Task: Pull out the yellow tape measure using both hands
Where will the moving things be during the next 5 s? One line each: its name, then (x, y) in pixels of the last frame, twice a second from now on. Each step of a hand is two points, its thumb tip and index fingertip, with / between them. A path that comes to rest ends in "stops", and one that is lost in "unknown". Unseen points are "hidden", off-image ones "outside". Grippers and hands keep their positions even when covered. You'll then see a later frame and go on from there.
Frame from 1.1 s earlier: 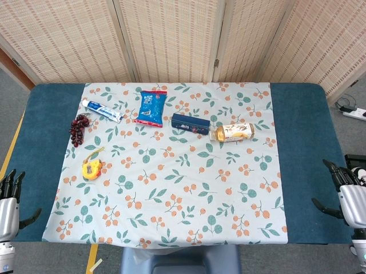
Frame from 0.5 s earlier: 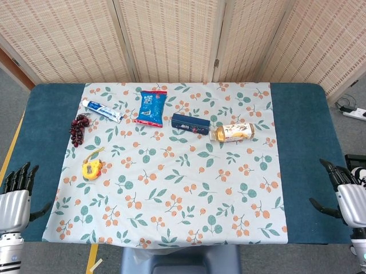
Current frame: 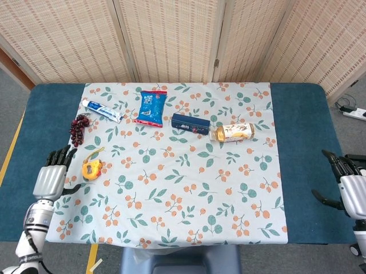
yellow tape measure: (92, 170) (92, 170) (92, 170) (92, 170) (92, 169) (94, 167) (101, 162) (119, 160) (145, 162) (158, 166) (166, 168)
left robot hand: (81, 185)/(77, 149) (89, 182)/(87, 151) (91, 183)/(88, 156) (95, 182)/(92, 159) (93, 181)/(89, 160) (94, 179)/(90, 159) (101, 173)/(97, 154) (118, 171)/(116, 151) (143, 174)/(144, 152) (155, 178)/(158, 155) (162, 179)/(165, 156)
right robot hand: (312, 191)/(322, 150) (313, 189)/(323, 149) (315, 189)/(326, 150) (317, 191)/(329, 151) (317, 191)/(329, 151) (318, 191)/(330, 152) (312, 189)/(322, 151) (280, 183)/(283, 149) (226, 175)/(218, 151) (196, 174)/(188, 154) (186, 174)/(179, 157)

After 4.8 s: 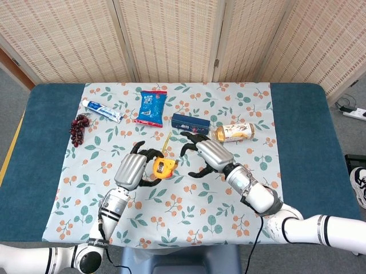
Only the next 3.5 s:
yellow tape measure: (164, 168) (168, 167) (166, 167) (165, 167) (164, 167) (155, 164) (138, 162) (132, 159)
left robot hand: (161, 179)/(164, 156) (165, 179)/(168, 156) (163, 178)/(166, 156) (162, 178)/(165, 156) (161, 179)/(164, 156) (152, 176)/(154, 154) (136, 172)/(137, 152) (129, 169)/(130, 149)
right robot hand: (188, 174)/(181, 156) (182, 175)/(176, 158) (183, 174)/(178, 160) (183, 173)/(182, 163) (181, 167)/(183, 164) (189, 166)/(190, 163) (213, 167)/(214, 164) (238, 171)/(240, 167)

